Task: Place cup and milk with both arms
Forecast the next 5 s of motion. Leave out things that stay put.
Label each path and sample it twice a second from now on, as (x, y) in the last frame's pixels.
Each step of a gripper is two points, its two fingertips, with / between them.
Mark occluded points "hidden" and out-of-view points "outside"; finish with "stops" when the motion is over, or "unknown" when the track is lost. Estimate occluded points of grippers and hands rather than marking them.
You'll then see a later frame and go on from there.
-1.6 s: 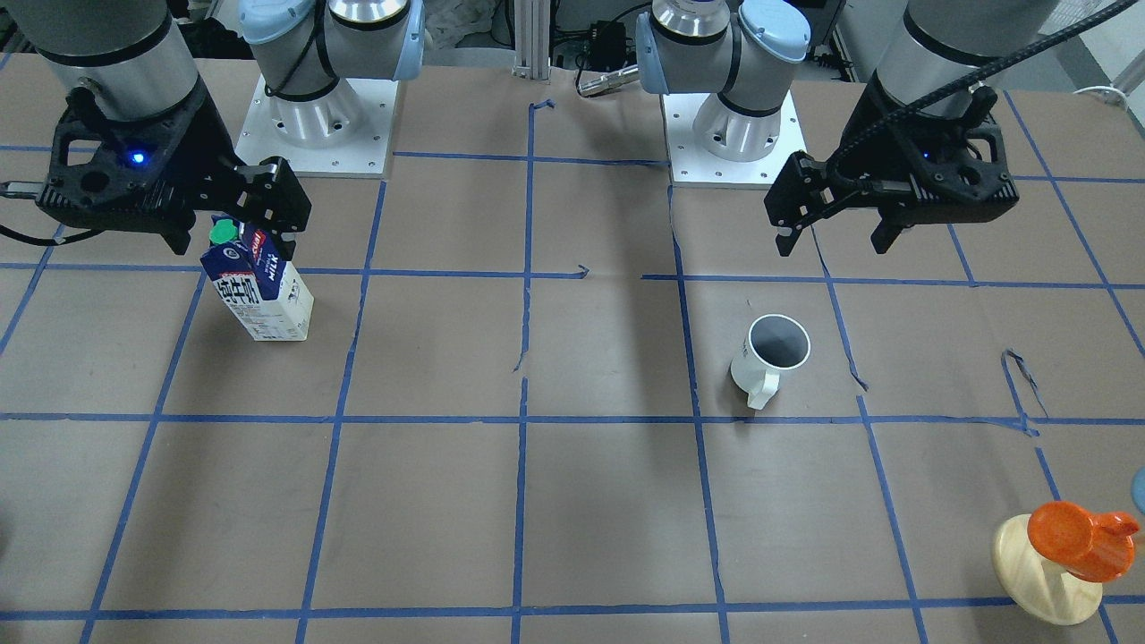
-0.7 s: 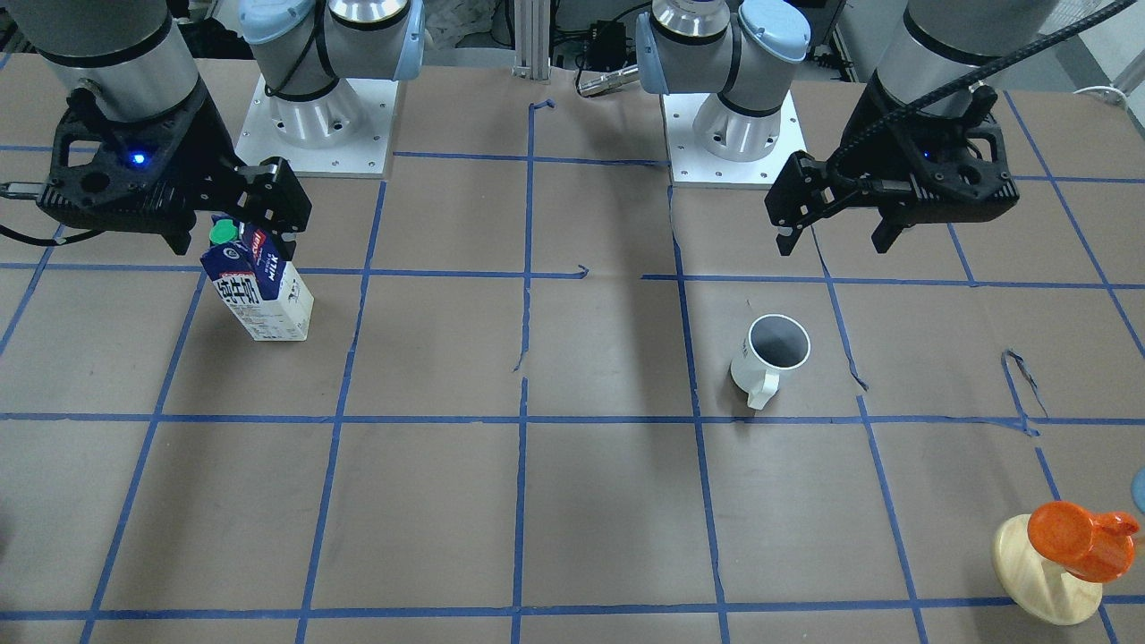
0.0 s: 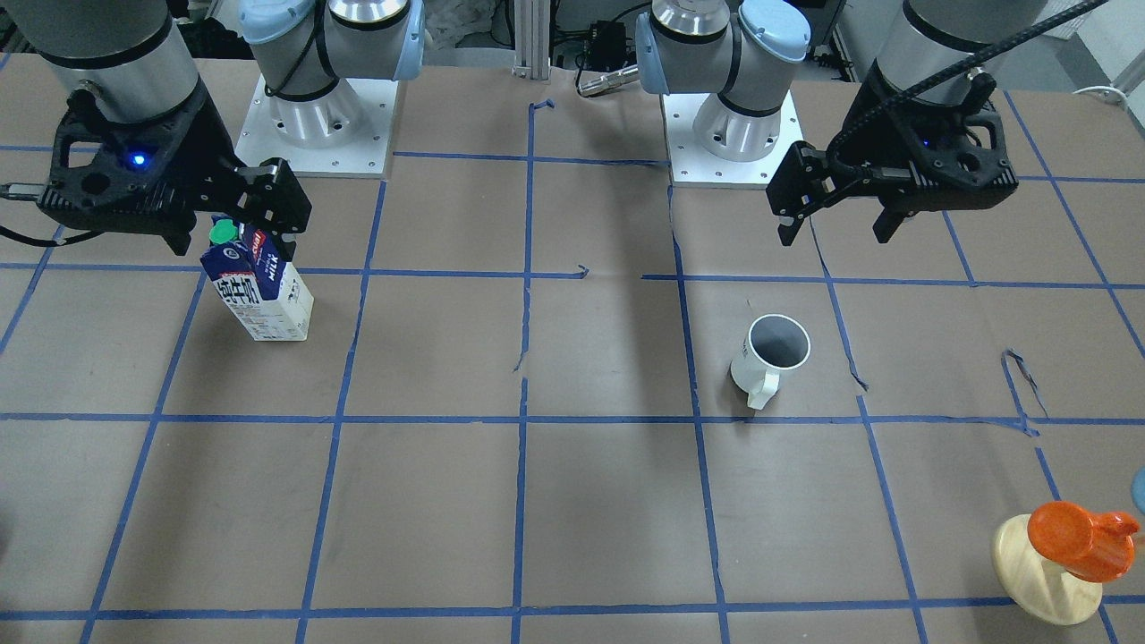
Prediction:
white mug: (769, 358) (769, 358) (769, 358) (769, 358) (769, 358) (769, 358) (761, 361) (751, 364) (741, 368) (672, 370) (572, 364)
robot's left gripper: (874, 238)/(787, 241) (869, 249)/(783, 252) (870, 243)/(785, 244) (924, 267)/(846, 264) (907, 319)/(840, 312) (865, 342)/(804, 335) (837, 352)/(782, 345) (812, 359)/(790, 357) (774, 364)/(772, 364) (705, 366)/(703, 366) (602, 353)/(599, 353)

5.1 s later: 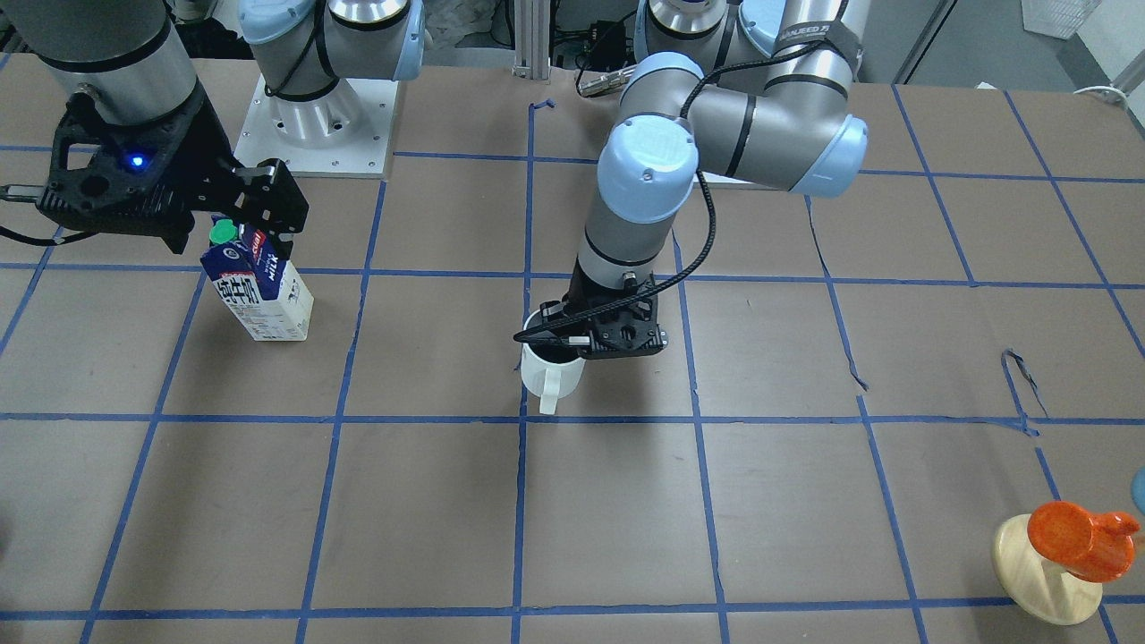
white mug: (551, 363) (528, 375) stops
blue and white milk carton: (259, 284) (259, 284) (259, 284) (259, 284) (259, 284) (259, 284) (259, 284) (259, 284) (253, 289) (251, 324) (259, 379)
robot's left gripper: (587, 351)/(584, 351) (556, 366)/(553, 366) (555, 372)/(551, 372) (582, 368)/(531, 373) (717, 344)/(638, 339) (855, 269)/(768, 259) (871, 255)/(784, 247) (887, 255)/(798, 253) (884, 262)/(795, 261) stops
robot's right gripper: (279, 252)/(181, 246) (280, 252)/(181, 246) (280, 252)/(182, 246) (259, 251)/(162, 249) (238, 228)/(149, 232) (244, 228)/(165, 233) (271, 232)/(200, 238) (262, 236)/(204, 240) (251, 240)/(213, 242) (222, 262)/(183, 264) (255, 324)/(212, 326)

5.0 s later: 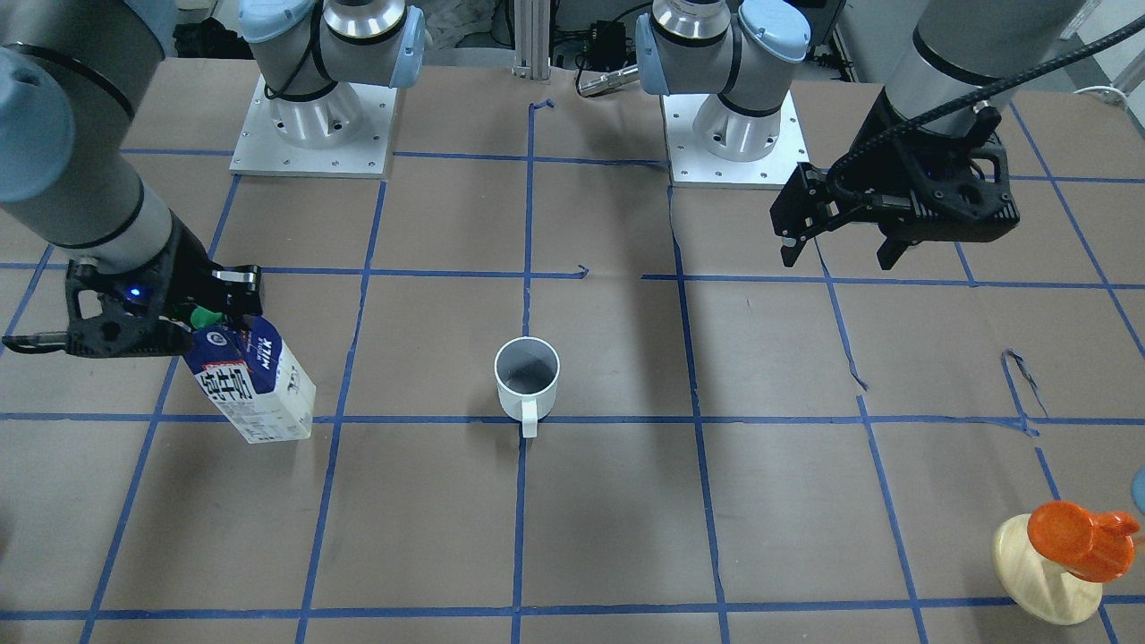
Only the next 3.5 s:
blue and white milk carton: (252, 379) (340, 372) (429, 364) (458, 361) stops
robot's right gripper: (246, 321)/(203, 323) (377, 327)/(337, 325) (460, 315)/(422, 312) (468, 318)/(429, 315) (479, 317)/(403, 311) (430, 287)/(341, 278) (341, 230)/(245, 220) (282, 221)/(181, 219)

